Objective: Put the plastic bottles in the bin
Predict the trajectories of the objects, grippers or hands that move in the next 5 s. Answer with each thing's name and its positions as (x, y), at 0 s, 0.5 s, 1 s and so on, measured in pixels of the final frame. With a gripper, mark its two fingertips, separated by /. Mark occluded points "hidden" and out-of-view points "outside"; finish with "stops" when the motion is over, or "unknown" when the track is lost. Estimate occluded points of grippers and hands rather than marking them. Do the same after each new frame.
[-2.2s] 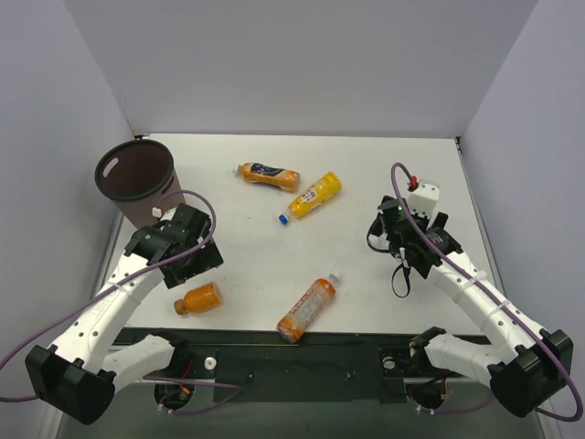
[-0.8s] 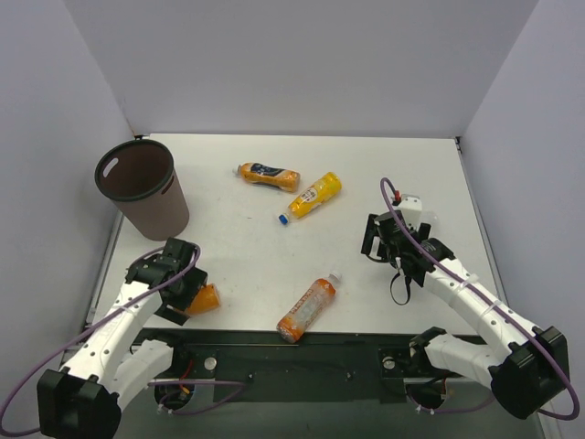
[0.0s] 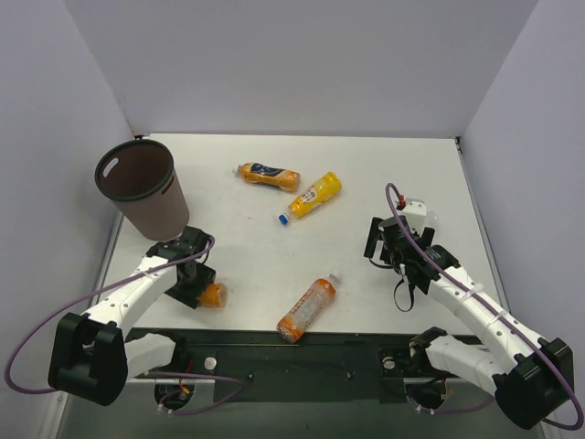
short orange bottle: (206, 294) (188, 256) (164, 216) (140, 175) hidden hidden hidden hidden hidden hidden hidden
tall orange bottle with pale label: (308, 308) (308, 308) (308, 308) (308, 308) (308, 308) (308, 308) (292, 293) (217, 222) (142, 151) (131, 152) (151, 188)
robot's left gripper: (200, 305)/(210, 286) (225, 228)/(244, 213) (140, 145)/(162, 128) (120, 173)/(144, 148) (197, 182)/(233, 175) (266, 267)/(297, 276) (304, 295)/(327, 311) (289, 251)/(303, 259) (141, 136)/(162, 129) (95, 134)/(112, 124) (89, 154)/(122, 134)
robot's right gripper: (374, 245)/(407, 252) (376, 240)/(408, 250) (378, 239)/(409, 251) (387, 242)/(419, 255) (389, 244)/(421, 256) (391, 243)/(423, 256) (392, 243)/(423, 256) (392, 243)/(423, 256) (393, 243)/(425, 257) (402, 246)/(433, 261) (402, 250)/(434, 264)

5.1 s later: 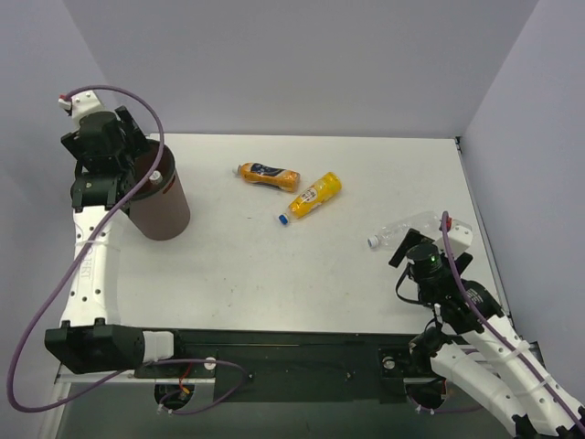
yellow bottle with blue cap: (312, 198) (312, 198) (312, 198) (312, 198) (310, 198) (269, 124) (160, 123) (135, 140) (135, 165) (137, 192) (140, 192)
robot's left gripper: (100, 153)/(133, 135) (226, 179)/(258, 181) (281, 184)/(307, 194) (300, 190)/(323, 202) (303, 195)/(316, 202) (270, 121)/(289, 128) (141, 135)/(163, 132) (101, 133)/(128, 125) (106, 140)/(142, 131) (194, 129)/(227, 124) (255, 182)/(280, 169)
robot's right gripper: (401, 250)/(433, 264) (389, 245)/(420, 260) (398, 244)/(427, 260) (402, 246)/(432, 263) (405, 247)/(434, 264) (402, 249)/(432, 266) stops

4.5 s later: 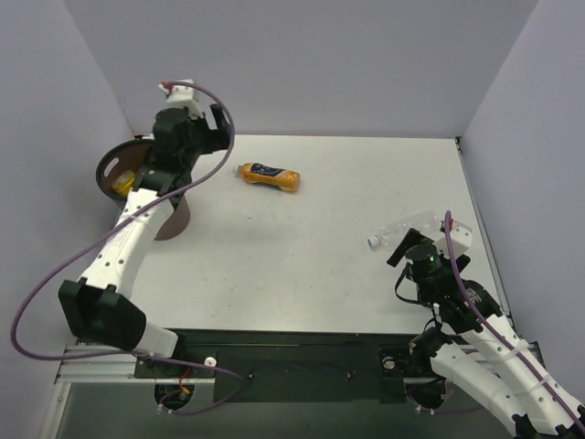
orange bottle with dark blue label: (268, 177) (268, 177) (268, 177) (267, 175) (265, 173) (265, 164) (256, 122) (164, 99) (112, 135) (142, 165) (141, 165)
robot's left gripper: (196, 130)/(229, 126) (255, 183)/(281, 169) (271, 172)/(287, 150) (267, 191)/(277, 167) (268, 191)/(276, 166) (273, 176)/(278, 165) (279, 151)/(292, 145) (153, 120)/(172, 113) (107, 154)/(124, 145) (101, 172)/(134, 153) (172, 147)/(210, 143)
robot's right gripper: (399, 249)/(429, 265) (401, 251)/(432, 267) (408, 255)/(440, 271) (409, 256)/(442, 271) (409, 256)/(441, 271) (408, 256)/(441, 271) (402, 253)/(434, 267) (401, 254)/(433, 267) (399, 253)/(431, 266) (399, 253)/(431, 266) (406, 251)/(437, 269)

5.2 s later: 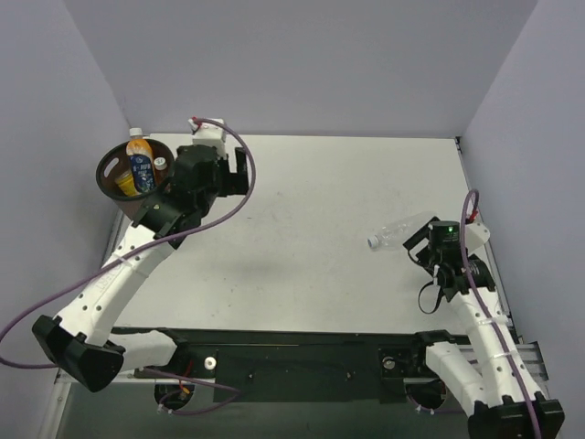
clear plastic bottle: (405, 230) (400, 227) (394, 224) (362, 217) (330, 238) (315, 246) (310, 249) (298, 241) (221, 178) (138, 134) (108, 141)
robot's left gripper: (209, 170)/(245, 171) (231, 225)/(263, 227) (232, 228)/(264, 229) (233, 226)/(265, 223) (269, 214)/(291, 205) (283, 235)/(303, 225) (290, 231)/(310, 220) (293, 228)/(303, 222) (260, 182)/(274, 179) (101, 116)/(127, 108) (68, 139)/(90, 130)
robot's right gripper: (414, 244)/(437, 267) (399, 229)/(412, 254) (382, 225)/(393, 243) (353, 223)/(366, 231) (320, 258)/(333, 258) (311, 260)/(324, 259) (305, 265)/(319, 262) (299, 265)/(322, 261) (341, 223)/(369, 222) (364, 227)/(394, 234) (362, 228)/(391, 235)

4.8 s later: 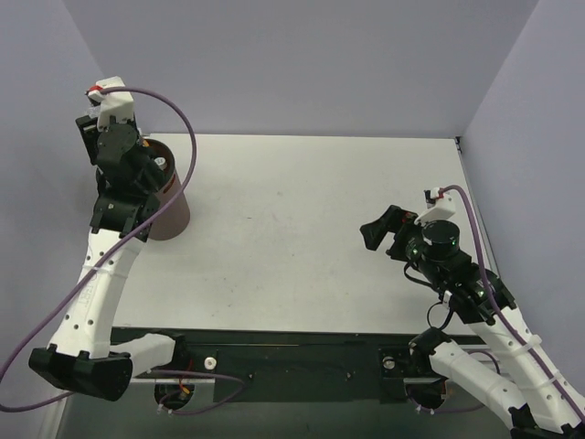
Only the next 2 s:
clear plastic bottle: (114, 137) (99, 148) (113, 164) hidden (112, 163)
robot's left gripper: (84, 132)/(107, 125) (65, 135)/(85, 125) (93, 163)/(111, 154) (82, 167)/(114, 149) (103, 148)/(143, 134)
robot's right gripper: (363, 227)/(392, 235) (361, 229)/(390, 236) (358, 230)/(387, 237) (355, 229)/(383, 236) (377, 227)/(411, 238)

